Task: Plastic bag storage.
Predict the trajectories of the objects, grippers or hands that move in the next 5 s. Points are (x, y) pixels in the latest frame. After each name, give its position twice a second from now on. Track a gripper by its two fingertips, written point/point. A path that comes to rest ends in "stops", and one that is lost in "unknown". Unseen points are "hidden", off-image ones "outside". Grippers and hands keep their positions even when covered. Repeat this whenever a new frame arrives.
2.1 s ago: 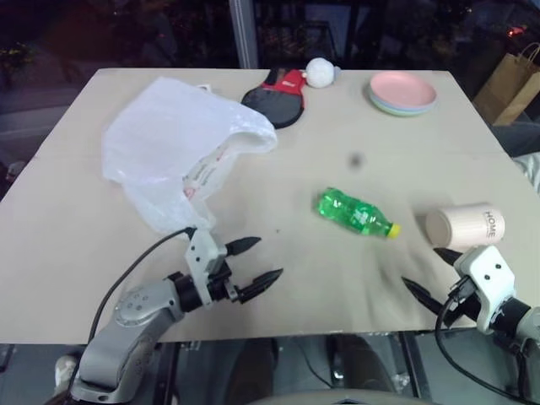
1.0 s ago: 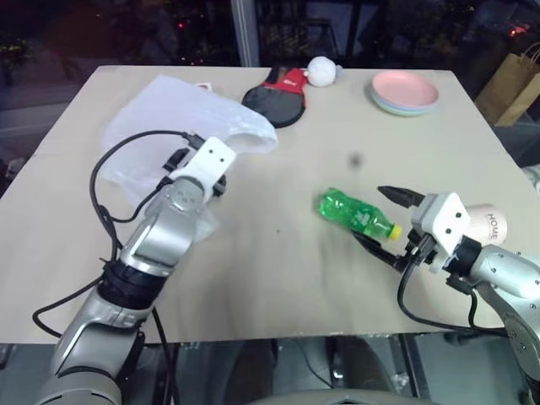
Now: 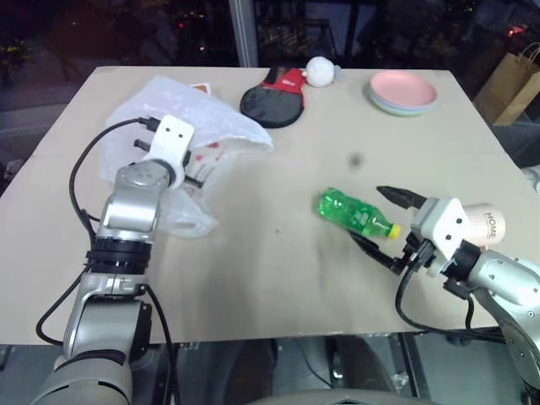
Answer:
white plastic bag: (175, 149) (226, 160) (238, 162) (242, 163) (245, 162) (240, 160) (243, 159) (242, 163) stops
green soda bottle: (355, 213) (355, 213) (355, 213) (355, 213) (354, 213) (349, 210) (349, 207) (347, 205) (344, 203) hidden (352, 199)
pale pink HOME mug: (465, 226) (465, 226) (465, 226) (464, 225) (449, 212) (378, 171) (294, 180) (274, 178) (254, 168) (246, 162) (245, 160)
left gripper: (156, 145)/(201, 173) (251, 154)/(255, 157) (258, 147)/(261, 150) (256, 142)/(259, 146) (264, 139)/(268, 142) (265, 129)/(268, 131) (271, 131)/(274, 134) (270, 142)/(273, 145) (272, 144)/(276, 147) (265, 131)/(269, 135) (265, 119)/(268, 123)
right gripper: (348, 231)/(375, 187) (347, 235)/(378, 194) (379, 252)/(413, 221) (415, 264)/(447, 247) (426, 243)/(434, 239) (358, 212)/(363, 207) (292, 216)/(297, 210) (276, 204)/(281, 197) (271, 190)/(280, 174) (297, 197)/(314, 166) (346, 211)/(365, 188)

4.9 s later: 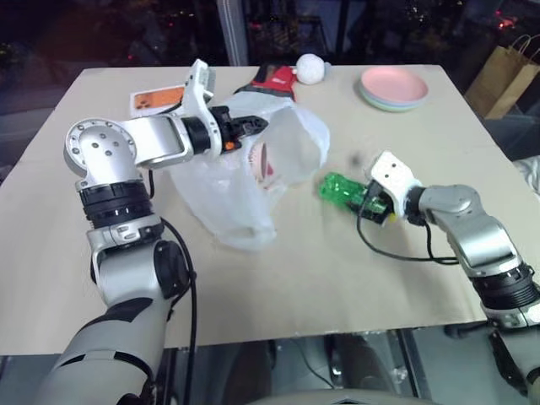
green soda bottle: (355, 197) (338, 207) (293, 200) (256, 191) (226, 183) (263, 168) (242, 167) (238, 162) (237, 168) stops
pale pink HOME mug: (246, 160) (245, 159) hidden hidden hidden hidden hidden hidden (246, 142) stops
left gripper: (265, 121)/(268, 124) (265, 113)/(268, 116) (271, 112)/(274, 116) (276, 113)/(279, 116) (279, 113)/(283, 116) (281, 119)/(284, 122) (285, 128)/(289, 131) (275, 123)/(279, 126) (264, 111)/(268, 115) (253, 127)/(260, 135) (243, 143)/(251, 155)
right gripper: (349, 207)/(368, 185) (334, 229)/(354, 201) (293, 220)/(312, 191) (259, 205)/(274, 180) (232, 192)/(244, 170) (261, 185)/(275, 163) (244, 178)/(258, 155) (256, 173)/(273, 148) (288, 181)/(315, 151) (300, 171)/(318, 152) (312, 162)/(321, 153)

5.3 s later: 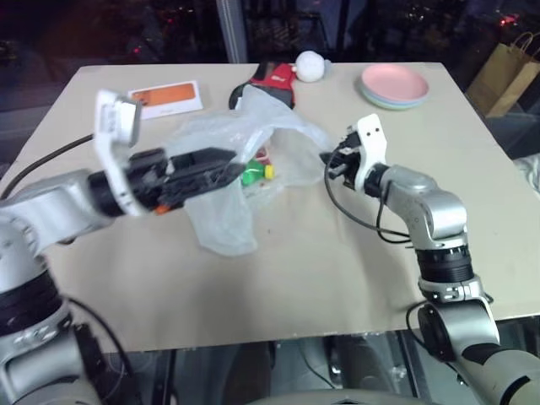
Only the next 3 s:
white plastic bag: (236, 162) (235, 161) (235, 159) (236, 132) (274, 76) (295, 127) (316, 179)
green soda bottle: (237, 172) (237, 172) (236, 173) (243, 163) (283, 145) (287, 147) (291, 149)
pale pink HOME mug: (246, 143) (246, 143) (246, 143) (251, 134) hidden hidden (340, 150)
left gripper: (236, 153)/(246, 167) (215, 236)/(236, 242) (228, 213)/(243, 215) (152, 74)/(159, 78) (152, 0)/(160, 0) (188, 108)/(206, 113) (224, 216)/(251, 225)
right gripper: (320, 157)/(323, 154) (317, 161)/(320, 158) (316, 165)/(320, 162) (320, 108)/(323, 105) outside outside (371, 257)/(397, 234)

